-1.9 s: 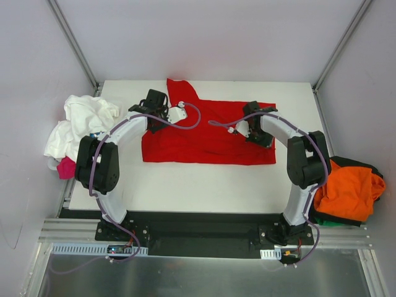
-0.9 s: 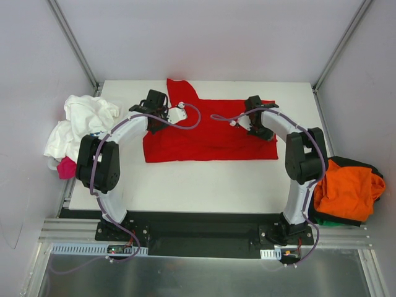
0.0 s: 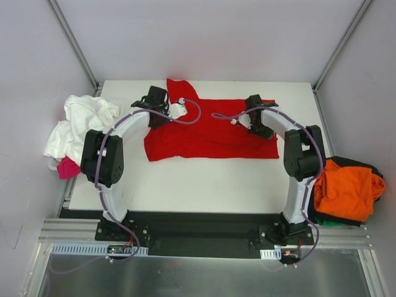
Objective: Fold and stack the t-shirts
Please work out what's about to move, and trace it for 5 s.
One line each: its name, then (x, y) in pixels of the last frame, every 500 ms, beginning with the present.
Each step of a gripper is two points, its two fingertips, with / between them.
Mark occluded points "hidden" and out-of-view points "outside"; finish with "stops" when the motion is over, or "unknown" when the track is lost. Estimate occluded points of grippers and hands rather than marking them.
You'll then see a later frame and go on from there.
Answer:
robot's left gripper: (157, 123)/(157, 123) (156, 110)/(162, 122) (155, 113)/(162, 129) (164, 121)/(170, 138) (163, 130)/(168, 145) (164, 130)/(167, 141) (167, 131)/(169, 136) (170, 130)/(170, 130) (174, 113)/(176, 118) (171, 109)/(178, 124) (163, 82)/(175, 98)
robot's right gripper: (272, 138)/(272, 137) (271, 138)/(273, 134) (271, 138)/(273, 133) (267, 141)/(270, 134) (269, 144)/(273, 137) (269, 145)/(273, 138) (269, 146)/(273, 139) (270, 147)/(273, 141) (270, 148)/(273, 142) (270, 147)/(273, 141) (268, 120)/(281, 108)

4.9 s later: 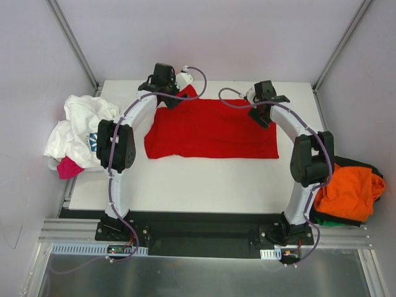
red t-shirt: (208, 126) (208, 126) (208, 126) (208, 132) (207, 137) (205, 143) stops
robot's left gripper: (164, 86)/(175, 103) (162, 100)/(174, 115) (163, 109)/(173, 125) (161, 111)/(170, 127) (159, 123)/(167, 140) (157, 129)/(165, 147) stops
robot's right gripper: (269, 125)/(281, 112) (261, 127)/(274, 115) (260, 133)/(273, 120) (261, 135)/(272, 121) (264, 151)/(275, 135) (260, 158)/(270, 141) (258, 154)/(268, 137) (257, 161)/(266, 143) (259, 162)/(268, 145) (261, 153)/(270, 136) (260, 148)/(269, 131)

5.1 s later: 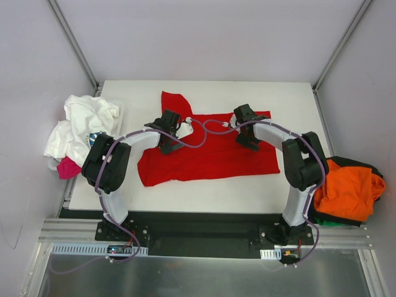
red t-shirt: (205, 144) (205, 144) (205, 144) (205, 143) (205, 145) (205, 150) (205, 157) stops
robot's left gripper: (157, 130)/(165, 148) (157, 130)/(165, 148) (157, 130)/(165, 148) (158, 130)/(165, 148) (158, 130)/(165, 148) (158, 135)/(165, 154) (157, 141)/(164, 160) (159, 114)/(171, 133) (171, 92)/(183, 108) (180, 93)/(192, 108) (182, 101)/(191, 113)
robot's right gripper: (260, 146)/(269, 128) (261, 140)/(271, 123) (262, 149)/(272, 131) (260, 155)/(269, 138) (259, 154)/(269, 138) (259, 167)/(268, 149) (260, 176)/(268, 158) (255, 147)/(269, 131) (257, 132)/(273, 121) (255, 132)/(272, 124) (255, 136)/(271, 127)

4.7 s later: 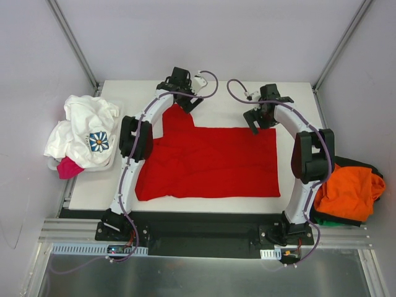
robot's left gripper: (182, 97)/(192, 110) (182, 103)/(189, 112) (182, 109)/(185, 112) (182, 109)/(185, 113) (182, 109)/(185, 113) (182, 109)/(185, 113) (183, 110)/(185, 113) (183, 112)/(183, 113) (184, 113)/(184, 113) (185, 106)/(185, 106) (172, 116)/(172, 116)
robot's right gripper: (255, 134)/(271, 125) (255, 138)/(271, 130) (258, 138)/(274, 129) (265, 136)/(281, 129) (263, 132)/(279, 126) (264, 134)/(279, 129) (267, 132)/(274, 130) (271, 132)/(271, 132) (271, 135)/(271, 135) (272, 134)/(272, 134) (274, 148)/(274, 148)

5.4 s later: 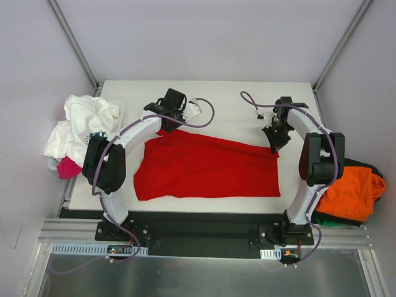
robot's left gripper: (170, 126)/(170, 126) (167, 134)/(167, 134) (164, 138)/(164, 138) (164, 141)/(164, 141) (165, 145)/(165, 145) (164, 153)/(164, 153) (161, 161)/(162, 164) (157, 159)/(163, 173) (162, 136)/(173, 155) (159, 148)/(168, 167) (155, 158)/(163, 177)
robot's right gripper: (273, 152)/(273, 152) (272, 157)/(272, 157) (273, 156)/(273, 156) (273, 162)/(273, 162) (274, 163)/(274, 163) (275, 164)/(275, 164) (275, 164)/(275, 164) (270, 167)/(281, 162) (269, 167)/(282, 160) stops

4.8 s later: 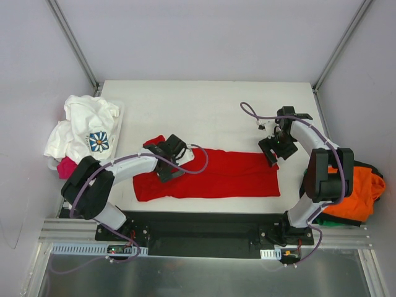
red t-shirt: (204, 173) (204, 173) (204, 173) (204, 173) (204, 173) (203, 171) (201, 169) (199, 166) (197, 158) (198, 149) (198, 141)
robot's left gripper: (155, 156)/(163, 176) (158, 163)/(165, 183) (158, 172)/(164, 193) (159, 147)/(166, 168) (149, 141)/(158, 160) (148, 142)/(156, 160) (148, 139)/(156, 157) (149, 134)/(157, 151) (154, 117)/(163, 134) (165, 103)/(173, 119) (175, 91)/(183, 107)
robot's right gripper: (270, 166)/(283, 159) (270, 167)/(283, 160) (270, 167)/(283, 160) (268, 164)/(285, 154) (266, 167)/(281, 153) (263, 172)/(275, 156) (262, 172)/(272, 155) (260, 176)/(267, 157) (254, 180)/(257, 161) (245, 181)/(246, 161) (235, 181)/(234, 161)

